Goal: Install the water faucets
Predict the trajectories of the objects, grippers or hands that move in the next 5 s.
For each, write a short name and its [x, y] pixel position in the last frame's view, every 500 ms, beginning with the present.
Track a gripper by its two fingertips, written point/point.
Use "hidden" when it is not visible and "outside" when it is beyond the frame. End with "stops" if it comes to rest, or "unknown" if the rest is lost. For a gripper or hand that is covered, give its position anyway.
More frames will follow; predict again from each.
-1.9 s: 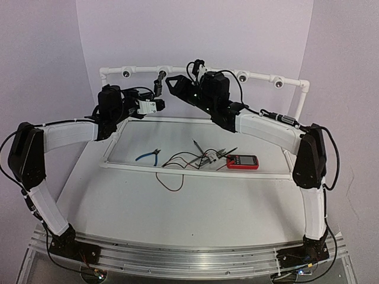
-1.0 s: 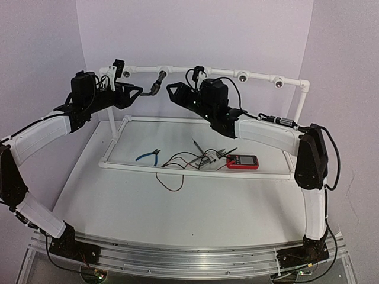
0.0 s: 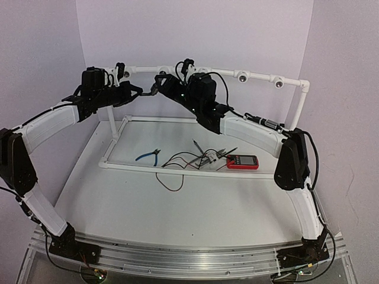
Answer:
robot's left gripper: [142, 92]/[142, 91] [140, 96]/[144, 94] [145, 94]/[145, 94] [142, 89]/[143, 90] [142, 76]/[143, 77] [151, 76]/[152, 77] [154, 79]/[154, 79] [145, 75]/[151, 92] [132, 71]/[141, 88] [132, 74]/[141, 90] [132, 74]/[142, 90]
robot's right gripper: [157, 78]/[166, 83] [157, 78]/[166, 83] [157, 78]/[166, 83] [159, 80]/[167, 85] [164, 86]/[173, 91] [166, 86]/[176, 92] [167, 88]/[177, 93] [169, 81]/[179, 86] [158, 62]/[165, 69] [151, 74]/[156, 79] [148, 74]/[152, 79]

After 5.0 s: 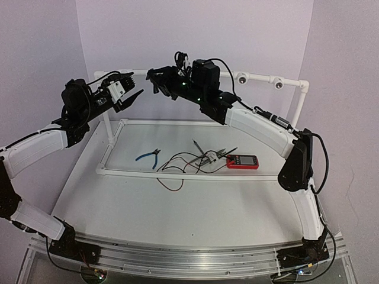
robot's left gripper: [132, 74]/[142, 90] [133, 75]/[143, 91] [133, 75]/[143, 91] [137, 78]/[145, 93] [139, 78]/[146, 91] [142, 83]/[148, 95] [143, 85]/[149, 97] [149, 86]/[162, 97] [155, 87]/[165, 93] [156, 85]/[161, 89] [146, 81]/[160, 89]
robot's right gripper: [148, 74]/[152, 79] [145, 78]/[146, 80] [152, 81]/[152, 82] [159, 75]/[160, 78] [174, 71]/[175, 74] [165, 85]/[165, 85] [163, 87]/[163, 87] [168, 95]/[170, 97] [185, 76]/[188, 77] [186, 80]/[190, 82] [191, 86]/[196, 87]

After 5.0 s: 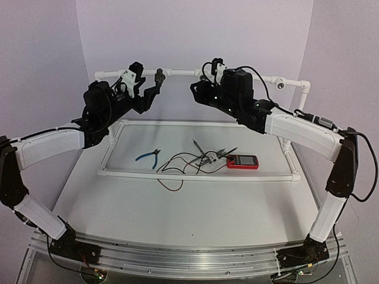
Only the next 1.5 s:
robot's left gripper: [144, 80]/[158, 88] [125, 88]/[137, 92] [116, 113]/[127, 115] [97, 144]/[114, 144]
robot's right gripper: [193, 86]/[197, 88] [226, 105]/[233, 107] [246, 123]/[255, 125] [282, 162]/[294, 166]

